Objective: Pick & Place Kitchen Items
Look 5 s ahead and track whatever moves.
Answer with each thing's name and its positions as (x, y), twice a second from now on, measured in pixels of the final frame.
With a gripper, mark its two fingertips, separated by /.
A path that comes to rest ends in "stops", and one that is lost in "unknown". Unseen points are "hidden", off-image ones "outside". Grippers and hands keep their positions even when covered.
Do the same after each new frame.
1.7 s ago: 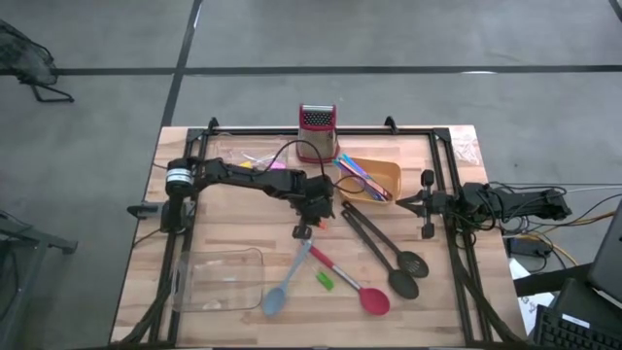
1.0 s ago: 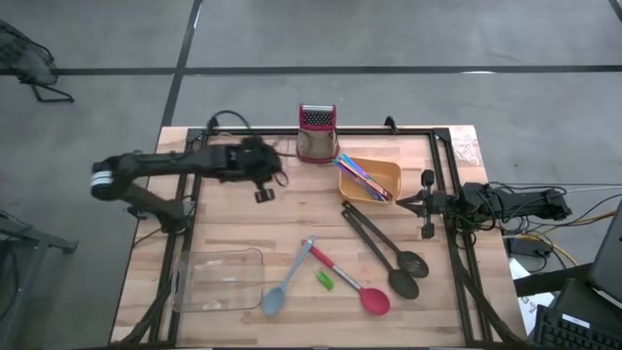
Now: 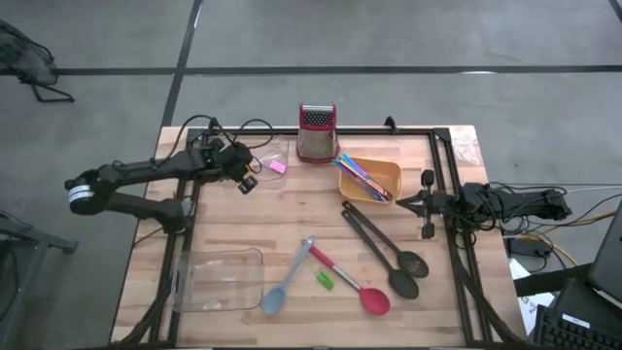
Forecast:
blue spoon: (288, 277) (288, 277) (288, 277) (288, 277) (288, 277) (288, 277) (288, 277) (287, 276) (288, 269) (293, 267) (298, 265)
clear plastic container: (219, 280) (219, 280) (219, 280) (219, 280) (219, 280) (219, 280) (218, 280) (217, 276) (215, 257) (217, 254) (218, 251)
robot's left gripper: (242, 161)/(245, 165) (255, 163)/(262, 171) (288, 191)/(293, 202) (305, 229)/(308, 242) (308, 246)/(313, 258) (305, 250)/(311, 261) (302, 246)/(309, 256) (301, 249)/(307, 258) (305, 250)/(308, 254) (320, 255)/(322, 260) (329, 264)/(330, 271)

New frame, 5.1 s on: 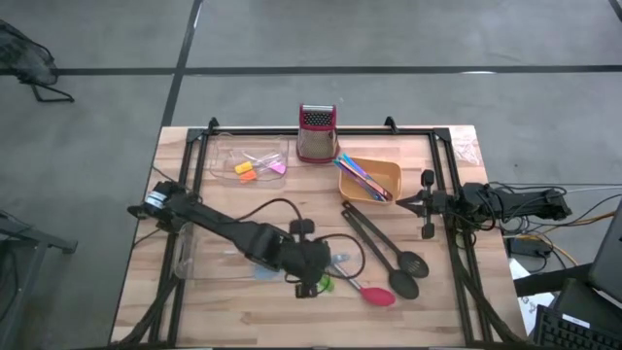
blue spoon: (299, 264) (262, 247) (225, 245) (225, 247) stops
red spoon: (349, 274) (349, 274) (349, 274) (349, 274) (349, 274) (349, 274) (349, 274) (349, 274) (349, 274) (353, 268) (325, 258)
robot's left gripper: (322, 257)/(322, 264) (283, 241)/(284, 247) (252, 237)/(254, 243) (246, 234)/(248, 242) (252, 227)/(256, 240) (286, 235)/(289, 251) (321, 249)/(320, 264) (336, 254)/(333, 267) (333, 251)/(330, 264) (332, 261)/(331, 265) (318, 259)/(317, 264)

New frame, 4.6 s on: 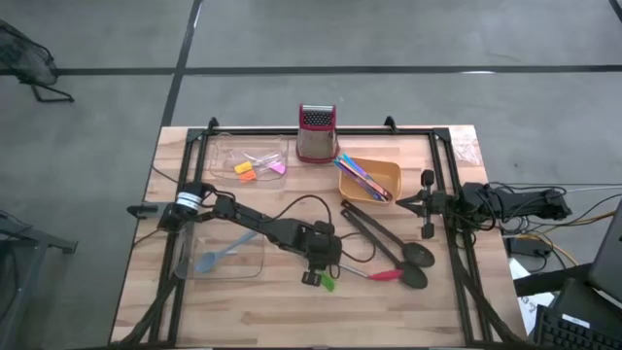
red spoon: (354, 266) (318, 256) (282, 246) (250, 237) (239, 237) stops
robot's left gripper: (331, 260)/(330, 264) (309, 259)/(309, 264) (255, 251)/(256, 256) (229, 248)/(230, 252) (220, 248)/(225, 257) (226, 245)/(231, 260) (232, 240)/(237, 255) (268, 241)/(271, 258) (304, 240)/(304, 258) (327, 263)/(322, 280) (330, 273)/(325, 289)

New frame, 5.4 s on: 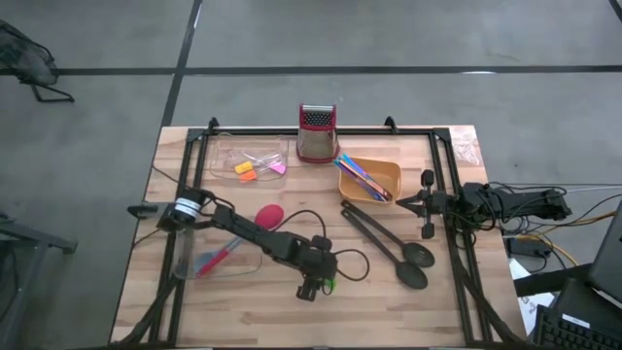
green silicone brush: (315, 272) (315, 271) (316, 270) (317, 270) (317, 259) hidden hidden hidden (252, 160) stops
robot's left gripper: (329, 272)/(325, 285) (327, 278)/(326, 281) (331, 279)/(330, 282) (332, 277)/(331, 280) (333, 263)/(331, 266) (316, 213)/(316, 217) (282, 158)/(283, 162) (262, 149)/(263, 152) (263, 152)/(265, 154) (261, 148)/(265, 155) (280, 152)/(283, 159)

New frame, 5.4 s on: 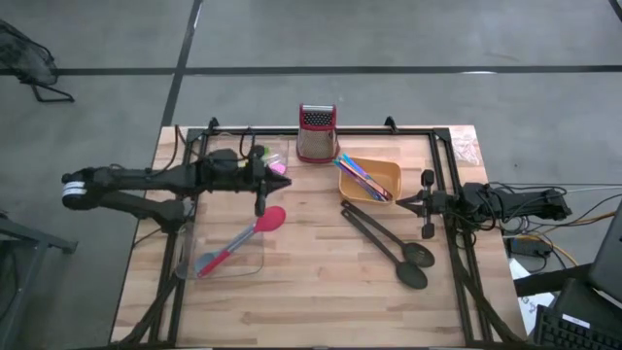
robot's left gripper: (291, 178)/(291, 180) (290, 208)/(290, 209) (275, 217)/(275, 217) (256, 214)/(256, 214) (244, 213)/(244, 213) (239, 214)/(238, 216) (245, 214)/(245, 216) stops
robot's right gripper: (395, 203)/(395, 203) (395, 203)/(395, 203) (395, 202)/(395, 202) (397, 201)/(397, 201) (396, 200)/(396, 200) (388, 206)/(388, 202) (380, 214)/(380, 205) (379, 232)/(383, 222) (371, 248)/(376, 237) (373, 251)/(378, 241) (372, 248)/(373, 244)

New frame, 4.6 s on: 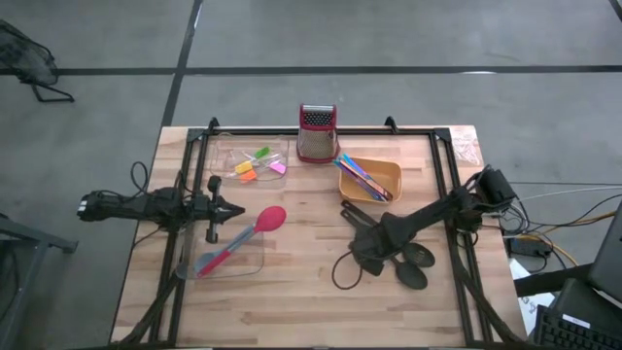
black solid spoon: (385, 250) (375, 250) (363, 251) (354, 250) stops
robot's right gripper: (373, 250)/(378, 241) (369, 248)/(371, 244) (356, 251)/(357, 247) (346, 250)/(347, 246) stops

